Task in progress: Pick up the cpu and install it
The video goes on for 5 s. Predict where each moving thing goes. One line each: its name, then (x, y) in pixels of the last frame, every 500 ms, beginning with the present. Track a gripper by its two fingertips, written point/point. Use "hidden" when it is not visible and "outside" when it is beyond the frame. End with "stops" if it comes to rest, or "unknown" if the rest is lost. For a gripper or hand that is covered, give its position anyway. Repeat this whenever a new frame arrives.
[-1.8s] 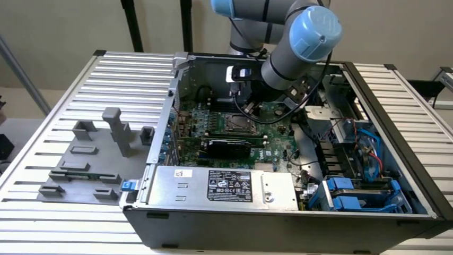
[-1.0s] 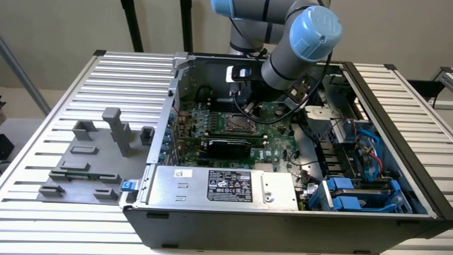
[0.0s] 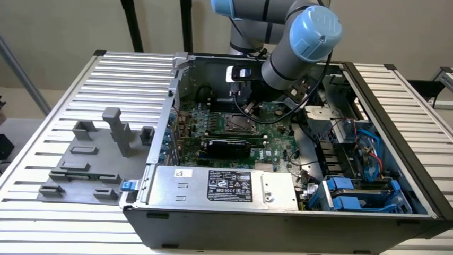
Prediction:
gripper: (245, 110)/(245, 110) (246, 111)/(246, 111) (247, 114)/(247, 114) (248, 115)/(248, 115) (246, 117)/(246, 117) (243, 119)/(243, 118) (240, 120)/(240, 120) (238, 120)/(238, 120) (233, 121)/(233, 121) (228, 121)/(228, 121) (224, 123)/(224, 123)

